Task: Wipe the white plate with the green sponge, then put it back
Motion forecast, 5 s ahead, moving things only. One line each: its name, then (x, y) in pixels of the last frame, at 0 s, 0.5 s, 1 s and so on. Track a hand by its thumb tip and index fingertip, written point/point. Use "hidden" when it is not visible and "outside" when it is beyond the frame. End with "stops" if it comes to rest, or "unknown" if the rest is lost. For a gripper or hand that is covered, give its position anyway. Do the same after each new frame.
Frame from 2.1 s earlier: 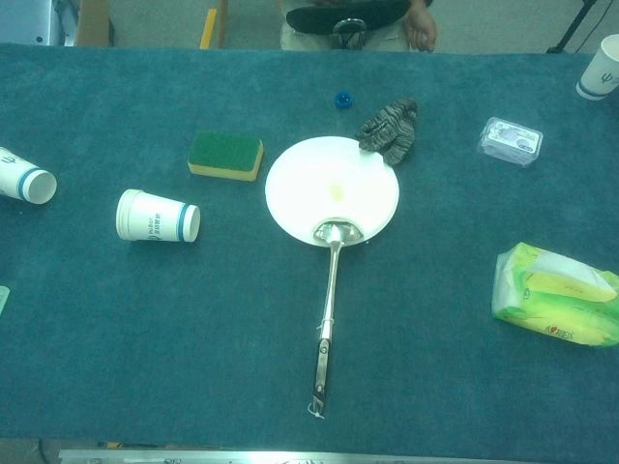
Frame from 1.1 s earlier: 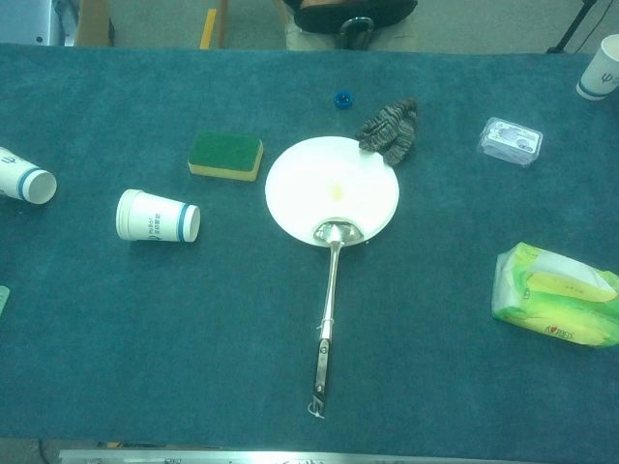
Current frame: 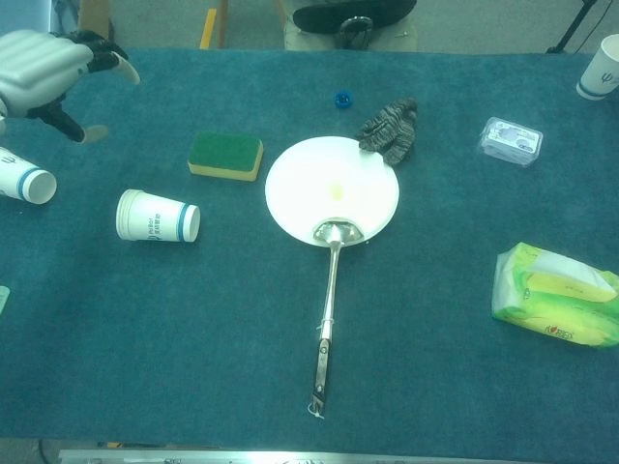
green and yellow sponge: (225, 157) (225, 157) (225, 157) (225, 157) (225, 157) (225, 157) (225, 157) (228, 156) (241, 152) (269, 155) (302, 167)
white five-fingered robot hand: (104, 131)/(137, 81) (143, 145)/(171, 104) (164, 159)/(192, 110) (175, 169)/(198, 119) (188, 175)/(206, 123) (195, 175)/(212, 130) (200, 174)/(216, 131) (203, 172)/(218, 129) (213, 167)/(233, 121) (237, 169)/(266, 122) (272, 178)/(304, 134)

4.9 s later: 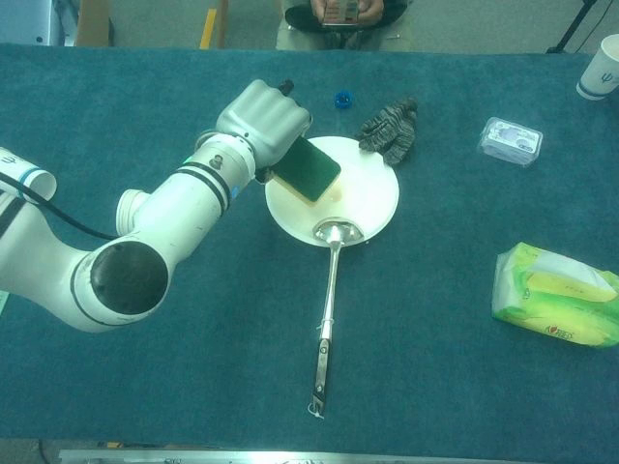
green and yellow sponge: (300, 166) (318, 172) (322, 174) (320, 168) (305, 154) (311, 166) (318, 170) (317, 169) (322, 185) (325, 184) (327, 179)
white five-fingered robot hand: (270, 178)/(301, 133) (288, 181)/(321, 141) (295, 182)/(327, 144) (294, 177)/(326, 139) (281, 165)/(314, 128) (287, 175)/(323, 141) (294, 179)/(333, 146) (293, 178)/(331, 143) (298, 192)/(337, 160) (301, 191)/(340, 159) (303, 187)/(340, 153)

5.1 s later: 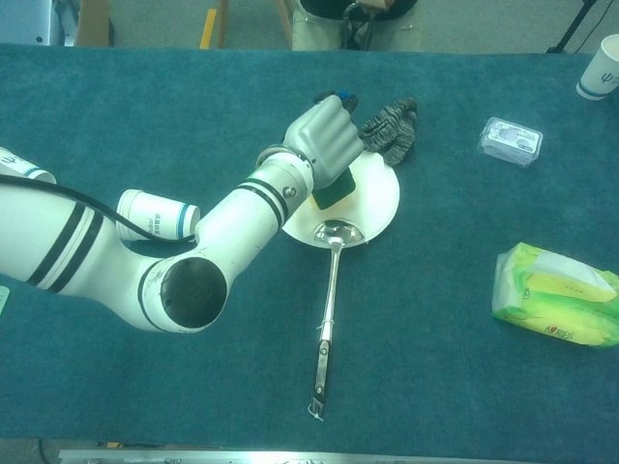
green and yellow sponge: (327, 178) (327, 182) (327, 187) (323, 174) (303, 158) (279, 137) (218, 118) (195, 137) (191, 140) stops
white five-fingered robot hand: (303, 186)/(340, 152) (302, 188)/(339, 155) (302, 193)/(339, 160) (298, 182)/(334, 148) (278, 166)/(313, 132) (252, 146)/(288, 110) (190, 127)/(222, 89) (167, 145)/(200, 103) (168, 120)/(201, 53) (93, 138)/(121, 72) outside

